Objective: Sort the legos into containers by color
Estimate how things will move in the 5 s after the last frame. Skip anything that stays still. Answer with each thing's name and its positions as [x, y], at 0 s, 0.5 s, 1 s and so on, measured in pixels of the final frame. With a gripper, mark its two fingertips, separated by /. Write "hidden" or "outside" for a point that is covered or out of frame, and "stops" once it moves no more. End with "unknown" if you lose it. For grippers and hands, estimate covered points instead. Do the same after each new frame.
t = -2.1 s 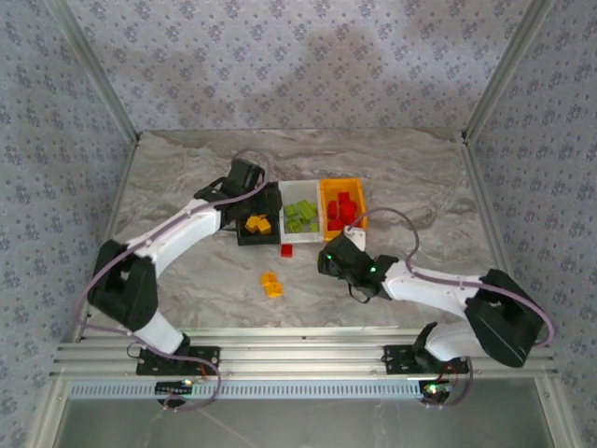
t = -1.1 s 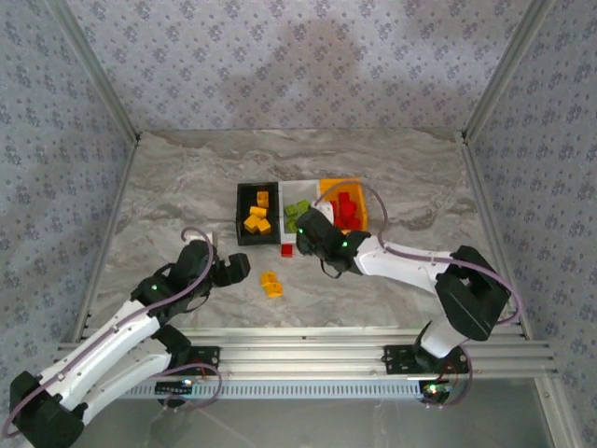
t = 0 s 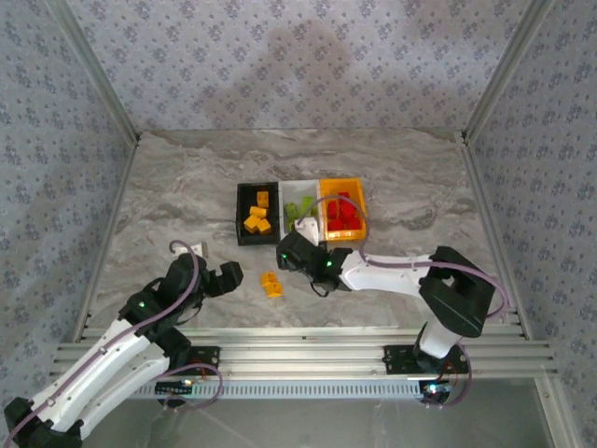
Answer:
robot's right gripper: [285, 249]/[311, 247] [281, 255]/[306, 254] [290, 248]/[300, 248] [300, 265]/[309, 264] [337, 216]/[347, 218] [326, 196]/[348, 200] [275, 265]/[307, 255] [264, 295]/[289, 282] [273, 289]/[286, 283] [278, 278]/[290, 273] [254, 212]/[266, 210]

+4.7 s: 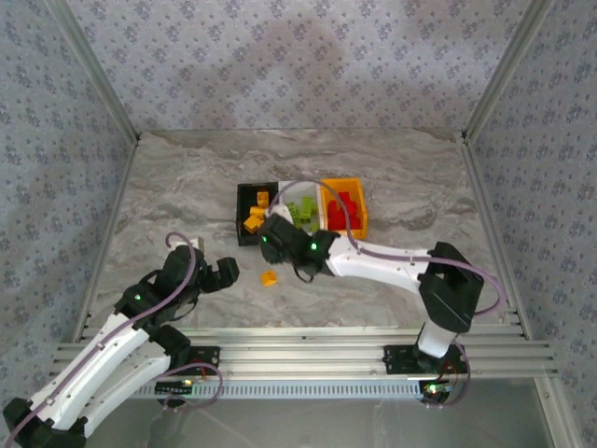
orange lego brick: [269, 278] [269, 278] [269, 278] hidden hidden hidden hidden hidden hidden [271, 205] [271, 205]
robot's left gripper: [201, 275]/[232, 265] [207, 279]/[237, 270] [206, 278]/[236, 270] [201, 273]/[231, 264] [197, 275]/[228, 265] [198, 275]/[229, 266] [199, 275]/[229, 265] [200, 273]/[230, 263] [194, 248]/[224, 237] [146, 222]/[179, 208] [156, 219]/[188, 211]
robot's right gripper: [268, 245]/[280, 241] [251, 206]/[268, 203] [249, 216]/[278, 210] [253, 279]/[280, 266] [262, 280]/[277, 272] [267, 274]/[278, 269] [252, 212]/[263, 210] [244, 192]/[271, 187] [281, 196]/[316, 191] [351, 214]/[386, 221] [379, 226]/[413, 237]

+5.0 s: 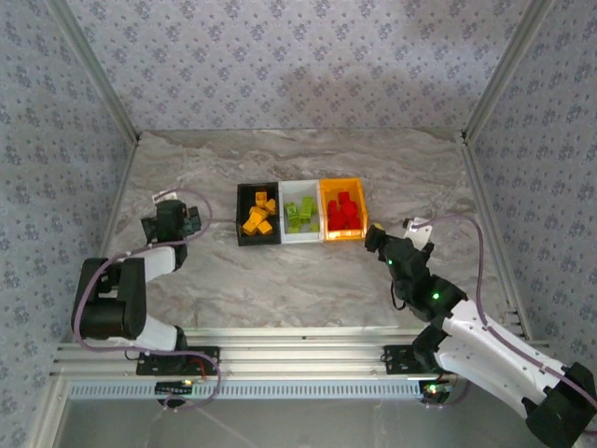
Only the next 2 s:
robot's right gripper: [378, 226]/[413, 236] [408, 223]/[444, 233] [409, 223]/[442, 229] [405, 212]/[438, 217] [406, 212]/[438, 217]

